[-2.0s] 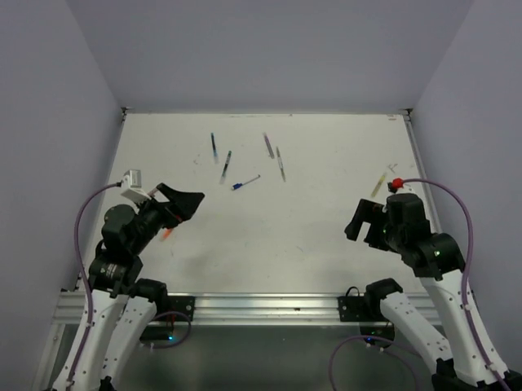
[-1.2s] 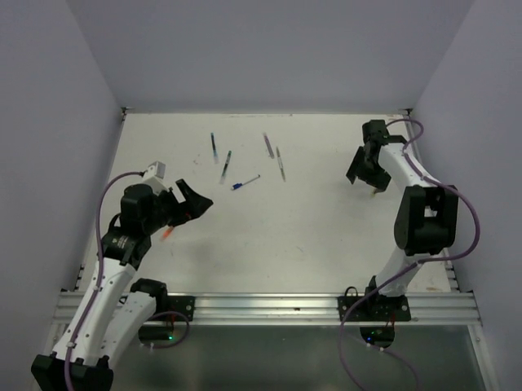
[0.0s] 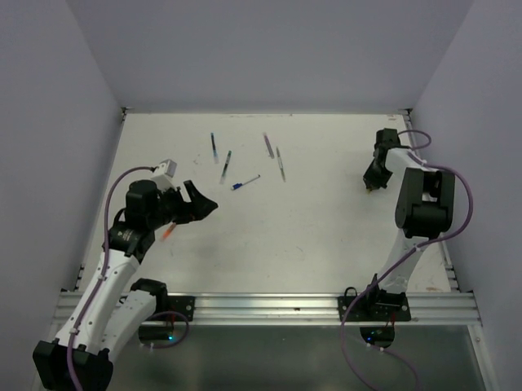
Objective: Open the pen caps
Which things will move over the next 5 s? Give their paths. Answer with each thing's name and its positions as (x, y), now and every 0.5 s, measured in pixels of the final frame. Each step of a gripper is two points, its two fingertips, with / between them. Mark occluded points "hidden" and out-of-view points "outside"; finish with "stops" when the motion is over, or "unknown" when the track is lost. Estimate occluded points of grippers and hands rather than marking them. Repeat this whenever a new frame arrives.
yellow highlighter pen: (374, 182) (293, 187) (266, 223) (250, 226) (248, 224) (246, 222) (245, 219) (262, 233) (307, 198) (316, 204) (315, 207)
translucent yellow pen cap: hidden (291, 171) (260, 207) (242, 209) (241, 208) (240, 207) (240, 205) (232, 183) (250, 213) (256, 210) (253, 214)
robot's left gripper: (198, 207)/(216, 204) (225, 208)/(235, 206) (234, 206)/(243, 201) (240, 208)/(248, 203) (245, 205)/(246, 205) (245, 205)/(245, 205) (240, 199)/(241, 199) (229, 172)/(229, 172) (252, 214)/(253, 214) (258, 210)/(259, 210) (251, 212)/(257, 212)
robot's right gripper: (369, 188)/(370, 189) (295, 195)/(296, 195) (268, 234)/(269, 233) (252, 236)/(253, 235) (249, 232)/(251, 232) (244, 227)/(244, 226) (245, 222)/(247, 221) (257, 236)/(258, 236) (308, 199)/(309, 199) (316, 207)/(317, 207) (313, 210)/(316, 210)

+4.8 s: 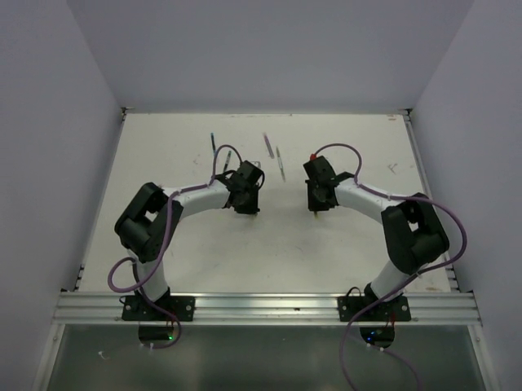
grey-green pen: (281, 165) (281, 165) (281, 165) (281, 165) (281, 165) (281, 165) (286, 178) (282, 201) (273, 214) (267, 218) (264, 215)
clear pen cap: (277, 151) (277, 151) (277, 151) (277, 151) hidden hidden (284, 172) (275, 182) (265, 194) (260, 198) (258, 197)
robot's left gripper: (253, 212)/(255, 212) (250, 212)/(258, 212) (241, 211)/(258, 211) (241, 196)/(260, 197) (231, 188)/(251, 189) (223, 185)/(242, 185) (229, 188)/(247, 187) (250, 201)/(261, 197) (256, 199)/(265, 193) (260, 198)/(265, 194) (262, 194)/(262, 194)
robot's right gripper: (314, 209)/(315, 208) (311, 212)/(318, 212) (306, 209)/(324, 207) (286, 180)/(304, 177) (276, 178)/(292, 175) (281, 171)/(284, 171) (290, 184)/(291, 184) (285, 218)/(286, 218) (276, 223)/(276, 223) (270, 226)/(270, 226) (262, 224)/(269, 221)

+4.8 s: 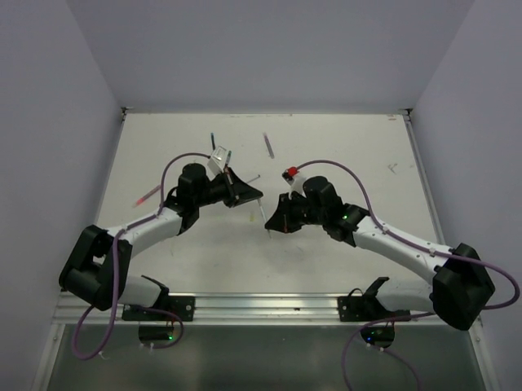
grey-green pen: (263, 216) (264, 214) (263, 208) (257, 206) (259, 213) (266, 221) (302, 218) (331, 216) (329, 218) stops
clear pen cap: (258, 197) (258, 195) (256, 190) (249, 187) (233, 168) hidden hidden hidden hidden (242, 219) (246, 219)
robot's left gripper: (262, 194)/(262, 194) (261, 194)/(261, 194) (254, 185)/(254, 184) (249, 182)/(249, 182) (238, 168)/(238, 168) (218, 156)/(218, 156) (220, 192)/(220, 192) (234, 222)/(234, 222) (238, 219)/(240, 219) (235, 216)/(241, 215) (226, 178)/(242, 180)
robot's right gripper: (267, 225)/(267, 225) (261, 219)/(262, 219) (261, 209)/(263, 208) (250, 210)/(251, 209) (255, 213)/(256, 212) (263, 229)/(264, 228) (303, 209)/(304, 208) (331, 222)/(333, 222) (327, 221)/(329, 221) (321, 218)/(329, 219) (316, 212)/(335, 213)

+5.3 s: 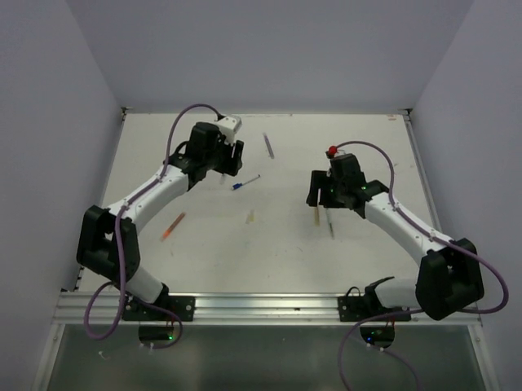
white marker with blue tip: (247, 182) (247, 182) (247, 182) (246, 178) (253, 175) (270, 185) (270, 197) (267, 200) (259, 200) (245, 187) (244, 180)
blue marker cap: (237, 187) (237, 187) hidden (237, 185) (245, 184) (260, 196) (261, 211) (258, 214) (251, 214) (242, 205) (250, 219)
robot's left gripper: (225, 158)/(241, 165) (225, 169)/(239, 178) (227, 184)/(239, 192) (232, 182)/(239, 187) (240, 189)/(240, 189) (270, 199)/(270, 199) (259, 218)/(260, 219) (259, 219)/(259, 219) (251, 217)/(251, 218) (242, 208)/(242, 208) (246, 213)/(246, 213)
robot's right gripper: (308, 201)/(326, 201) (302, 209)/(319, 209) (301, 212)/(317, 211) (301, 213)/(317, 212) (298, 205)/(314, 205) (269, 207)/(285, 208) (264, 196)/(276, 198) (254, 200)/(255, 200) (252, 197)/(253, 198) (233, 190)/(234, 190) (229, 188)/(229, 188)

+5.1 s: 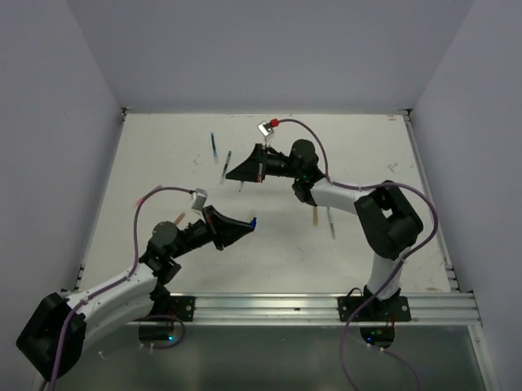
white marker with blue tip: (244, 178) (263, 175) (298, 212) (302, 214) stops
blue marker cap: (253, 223) (238, 206) (230, 215) (234, 220) (240, 219) stops
robot's left gripper: (252, 225)/(252, 226) (235, 211)/(235, 211) (229, 217)/(229, 217) (233, 221)/(234, 221) (240, 220)/(241, 220) (233, 218)/(243, 218) (231, 202)/(248, 201) (226, 193)/(244, 194) (224, 196)/(242, 196) stops
robot's right gripper: (226, 176)/(226, 176) (255, 170)/(257, 170) (295, 214)/(297, 214) (301, 216)/(303, 216) (303, 217)/(305, 217) (301, 218)/(306, 217) (294, 210)/(312, 207) (262, 165)/(281, 160) (256, 161)/(274, 156) (259, 153)/(274, 150) (268, 151)/(269, 151)

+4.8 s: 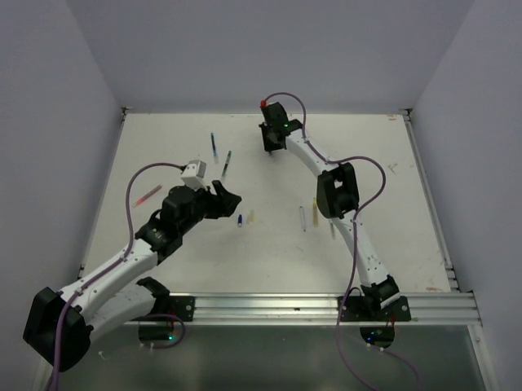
purple pen: (268, 145) (269, 174) (253, 210) (252, 211) (250, 212) (248, 213) hidden (267, 207) (280, 207) (286, 213) (290, 216)
translucent purple pen cap: hidden (264, 163) (245, 198) (245, 199) (244, 199) (242, 199) hidden (240, 167) (225, 198) (223, 222) (225, 229)
robot's left gripper: (222, 197)/(239, 197) (222, 191)/(238, 188) (236, 196)/(247, 190) (240, 199)/(249, 193) (246, 195)/(247, 195) (245, 194)/(245, 194) (250, 177)/(250, 177) (240, 163)/(241, 162) (225, 191)/(225, 191) (223, 222)/(224, 221) (225, 226)/(228, 225)
robot's right gripper: (269, 149)/(269, 149) (271, 178)/(272, 178) (257, 216)/(258, 216) (253, 213)/(254, 213) (252, 215)/(252, 215) (243, 211)/(244, 210) (253, 192)/(255, 191) (261, 206)/(263, 205) (276, 206)/(278, 205) (284, 211)/(286, 211) (289, 215)/(291, 215)

